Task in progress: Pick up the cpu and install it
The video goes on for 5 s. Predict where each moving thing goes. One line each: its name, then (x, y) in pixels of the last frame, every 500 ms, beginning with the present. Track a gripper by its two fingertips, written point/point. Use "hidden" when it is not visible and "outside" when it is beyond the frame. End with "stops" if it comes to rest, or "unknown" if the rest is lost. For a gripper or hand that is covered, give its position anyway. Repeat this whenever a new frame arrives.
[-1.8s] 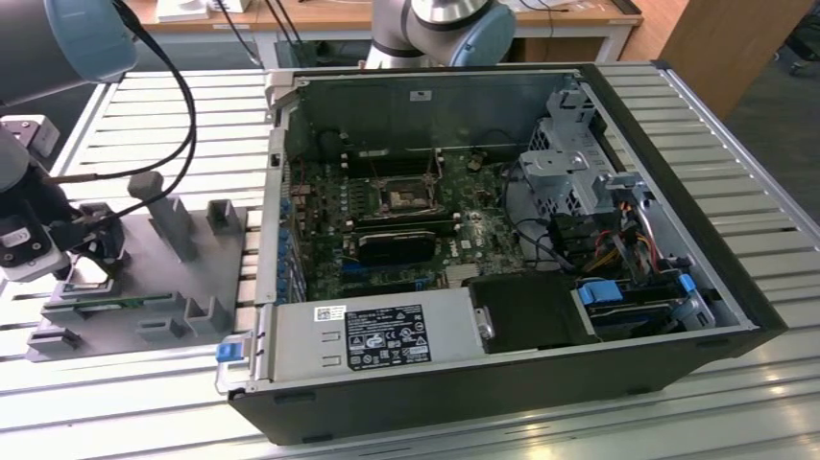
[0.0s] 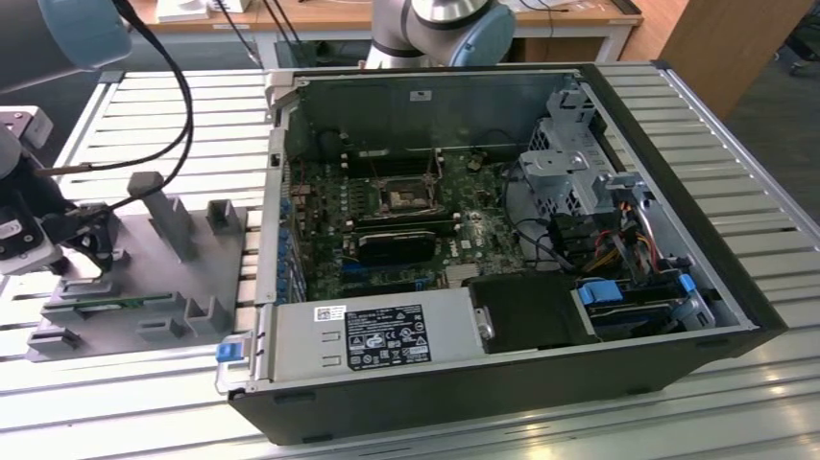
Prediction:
square silver CPU: (81, 267) (74, 261) (71, 257) (67, 254) (65, 252) (63, 250) (61, 248) (60, 246) (58, 244) stops
gripper: (113, 279)/(75, 283) (108, 274)/(69, 277) (103, 269)/(64, 272) (101, 265)/(61, 268) (99, 262)/(59, 265) (98, 261)/(57, 264) (96, 259)/(56, 262) (95, 258)/(54, 261) (94, 256)/(52, 259) stops

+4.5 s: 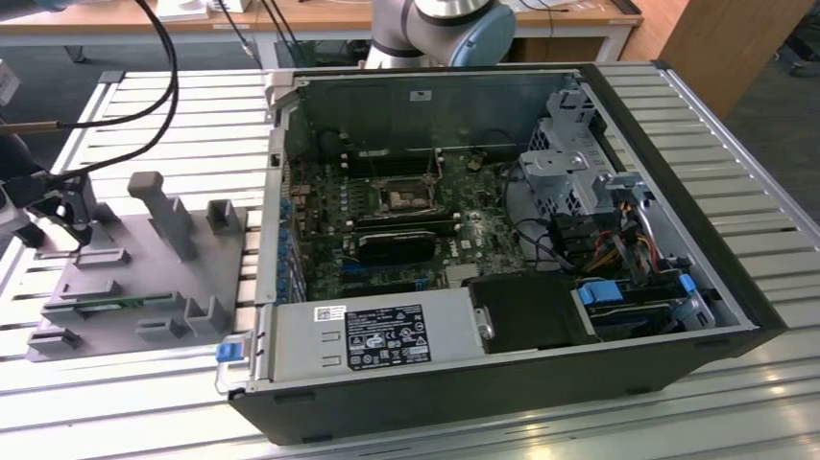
square silver CPU: (56, 241) (55, 239) (53, 236) (51, 233) (49, 231) (47, 228) (45, 225) (43, 223) (42, 220) stops
gripper: (92, 255)/(51, 258) (90, 252)/(48, 255) (87, 249)/(45, 252) (85, 246)/(43, 249) (84, 243)/(42, 246) (83, 241)/(40, 244) (81, 238)/(38, 241) (80, 236)/(37, 239) (79, 234)/(36, 237) (77, 231)/(33, 234) (74, 228)/(30, 231)

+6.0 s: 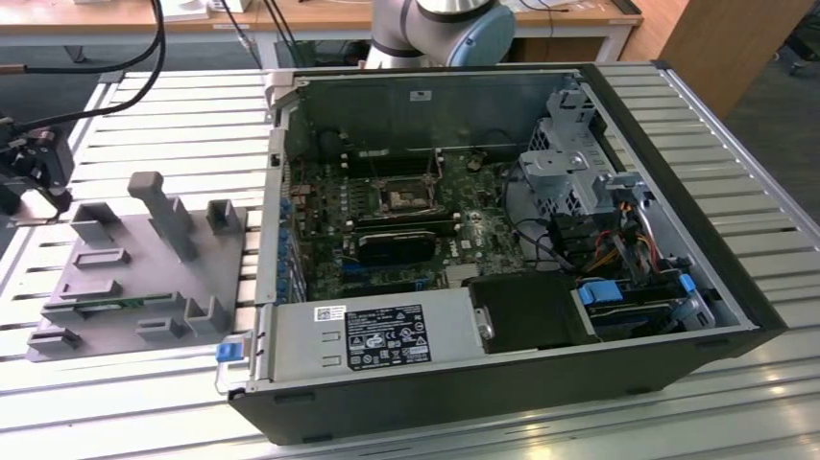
square silver CPU: (35, 210) (33, 207) (32, 205) (30, 203) (28, 201) (27, 198) (25, 195) (23, 192) (20, 189) (17, 184) (13, 178)
gripper: (72, 224)/(27, 227) (70, 222)/(26, 225) (69, 220)/(24, 223) (68, 218)/(23, 221) (67, 216)/(22, 219) (66, 214)/(21, 216) (65, 211)/(19, 214) (64, 209)/(18, 212) (62, 206)/(17, 209) (58, 201)/(12, 203) (54, 195)/(7, 198)

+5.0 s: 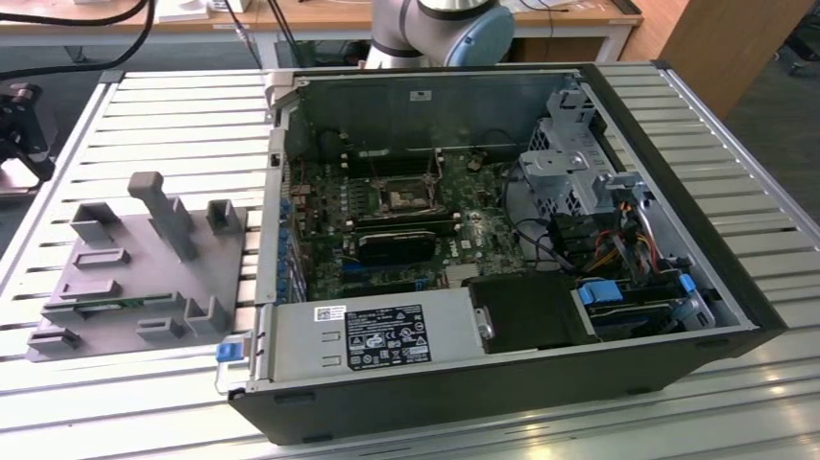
square silver CPU: (13, 178) (9, 170) (6, 163) (2, 156) (1, 150) (1, 144) (0, 138) (0, 132) (0, 126) (0, 121) (0, 115)
gripper: (54, 195)/(7, 198) (51, 190)/(4, 193) (48, 185)/(0, 187) (42, 177)/outside (38, 171)/outside (32, 164)/outside (28, 158)/outside (23, 152)/outside (16, 143)/outside (10, 134)/outside (19, 132)/outside

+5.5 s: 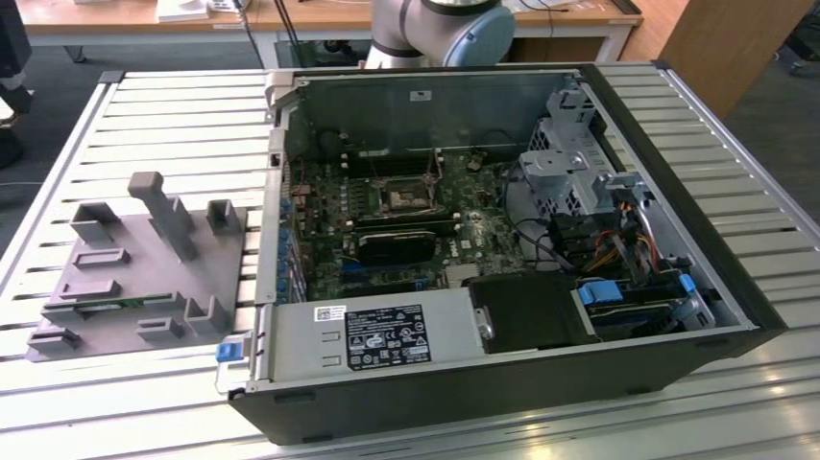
square silver CPU: (0, 110) (7, 109) (18, 108) (31, 107) (45, 106) (59, 106) (70, 106) (81, 106) (92, 105) (102, 104) (112, 103)
gripper: (33, 131)/outside (45, 131)/outside (59, 130)/(6, 131) (73, 129)/(22, 131) (86, 128)/(35, 130) (98, 127)/(46, 129) (109, 126)/(58, 128) (119, 126)/(69, 128) (130, 125)/(79, 127) (139, 125)/(89, 126) (147, 124)/(97, 126)

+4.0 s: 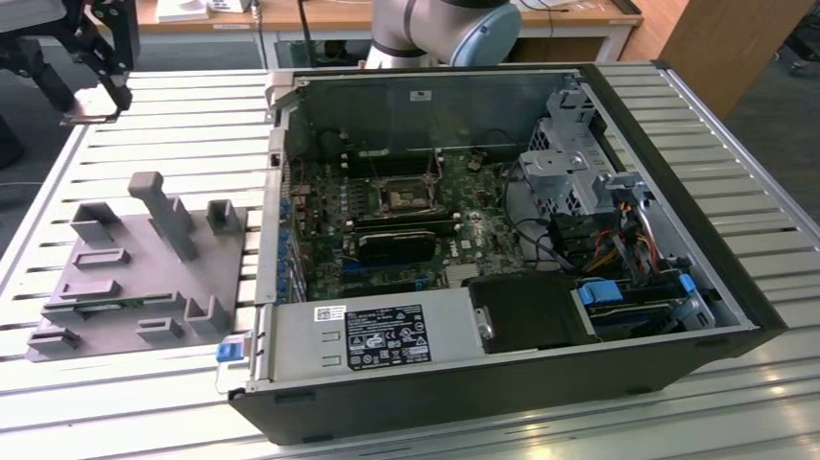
square silver CPU: (92, 105) (102, 104) (112, 103) (121, 102) (129, 101) (138, 101) (147, 101) (155, 101) (163, 101) (171, 101) (178, 101)
gripper: (130, 125)/(79, 127) (139, 125)/(89, 126) (147, 124)/(97, 126) (156, 124)/(106, 125) (163, 123)/(114, 125) (172, 123)/(123, 124) (180, 122)/(131, 124) (187, 121)/(139, 123) (195, 121)/(147, 123) (203, 121)/(155, 122) (210, 120)/(162, 122)

